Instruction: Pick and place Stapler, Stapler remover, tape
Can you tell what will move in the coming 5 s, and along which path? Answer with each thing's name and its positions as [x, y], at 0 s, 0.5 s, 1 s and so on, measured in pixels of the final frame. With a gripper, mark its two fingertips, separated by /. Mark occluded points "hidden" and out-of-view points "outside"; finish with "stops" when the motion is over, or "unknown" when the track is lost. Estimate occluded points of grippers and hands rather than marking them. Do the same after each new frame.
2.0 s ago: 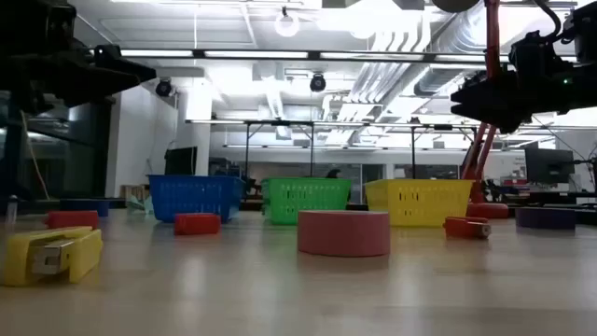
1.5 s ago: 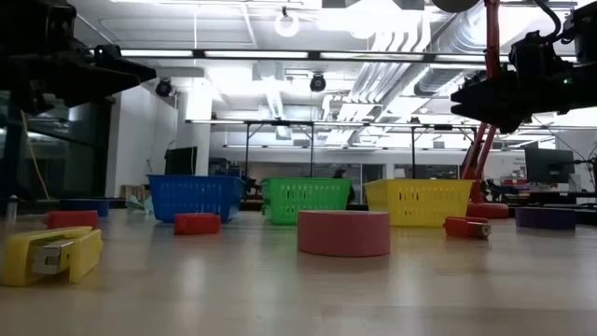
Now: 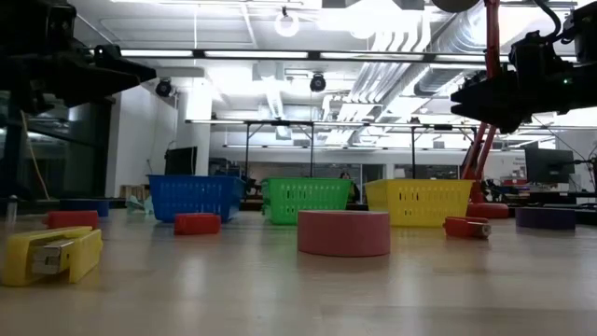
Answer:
robot's right gripper: [451, 101]/[452, 111] [451, 101]/[452, 111] [451, 96]/[451, 113] [453, 118]/[461, 137] [444, 130]/[460, 142] [427, 142]/[447, 146] [416, 180]/[438, 182] [402, 200]/[424, 204] [406, 207]/[427, 210] [409, 214]/[423, 216] [411, 209]/[420, 211]

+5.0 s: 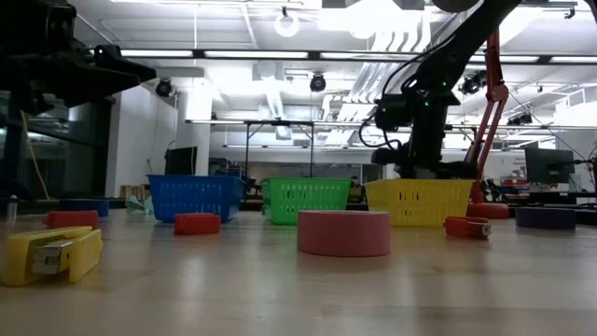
teal tape roll: hidden hidden hidden hidden [395, 152] [403, 136] [404, 153] [393, 163] [393, 171] [395, 183] hidden
robot's right gripper: [411, 209]/[420, 211] [416, 210]/[421, 211] [419, 210]/[419, 210] [411, 196]/[411, 196] [401, 145]/[401, 145] [411, 126]/[411, 126] [407, 150]/[407, 150] [392, 153]/[392, 153] [398, 163]/[398, 163] [400, 179]/[400, 176] [398, 176]/[399, 173]

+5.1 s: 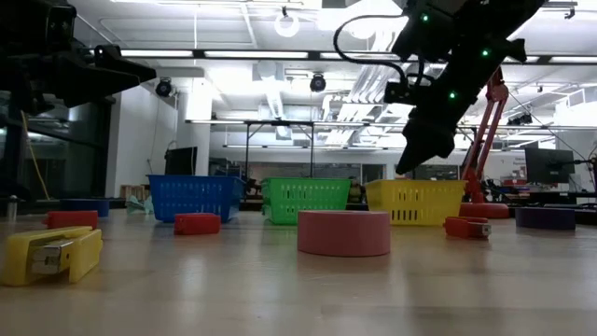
purple tape roll: [545, 218] [545, 218] [545, 218] [545, 218] [545, 218] [545, 217] [545, 210] [543, 218] [541, 209] [493, 188] [444, 167]
robot's right gripper: [397, 173]/[399, 169] [416, 165]/[421, 165] [464, 160]/[472, 163] [534, 172]/[545, 172] [536, 200]/[547, 199] [535, 207]/[544, 207] [538, 218]/[544, 216] [535, 221]/[540, 220] [531, 212]/[532, 212] [461, 140]/[462, 140] [422, 127]/[422, 128]

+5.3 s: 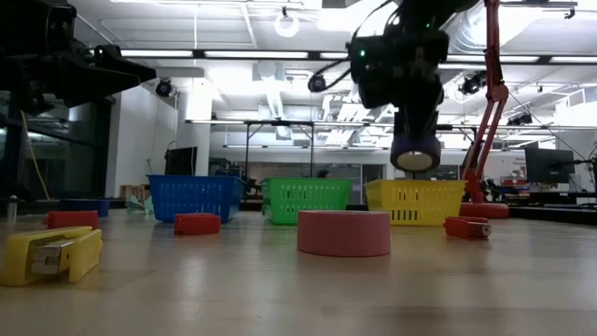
purple tape roll: [415, 154] [414, 164] [413, 175] [411, 185] hidden hidden hidden hidden hidden hidden hidden
robot's right gripper: [414, 143]/[414, 144] [413, 160]/[413, 161] [411, 170]/[411, 171] [411, 180]/[411, 181] [412, 190]/[412, 191] [408, 188]/[409, 192] [403, 141]/[399, 152] [408, 110]/[389, 123] [408, 128]/[375, 142] [368, 187]/[341, 190] [382, 212]/[356, 211]

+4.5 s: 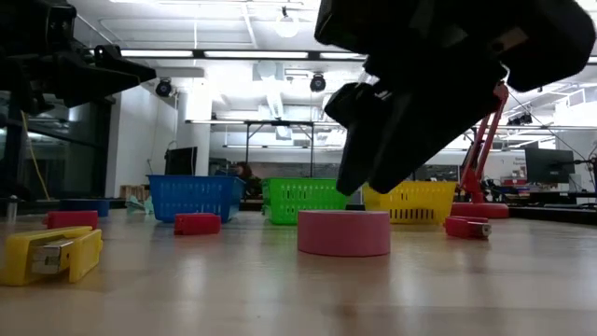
pink tape roll: [343, 232] [344, 232] [346, 232] [347, 231] [356, 220] [375, 184] [393, 149] [400, 153] [397, 177] [393, 188] [393, 189]
robot's right gripper: [368, 187]/[341, 190] [382, 212]/[356, 211] [380, 229]/[358, 225] [378, 241]/[362, 236] [371, 234]/[369, 233] [368, 146]/[368, 147] [393, 127]/[393, 127] [392, 147]/[393, 147] [384, 179]/[385, 179] [382, 191]/[383, 191] [379, 191]/[380, 191]

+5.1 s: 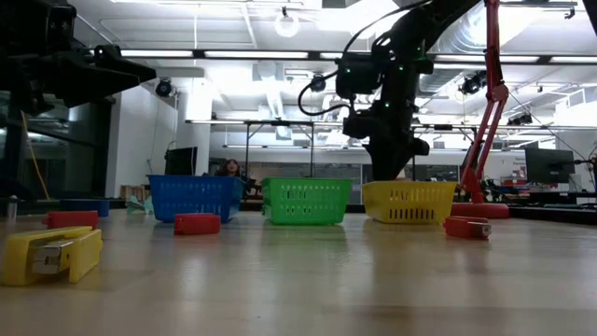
robot's right gripper: [380, 191]/[382, 191] [381, 191]/[383, 191] [380, 191]/[384, 192] [380, 183]/[388, 185] [383, 167]/[393, 170] [396, 154]/[405, 157] [409, 147]/[412, 150] [445, 140]/[438, 145] [528, 115]/[501, 129] outside/[567, 135] outside/[589, 194]

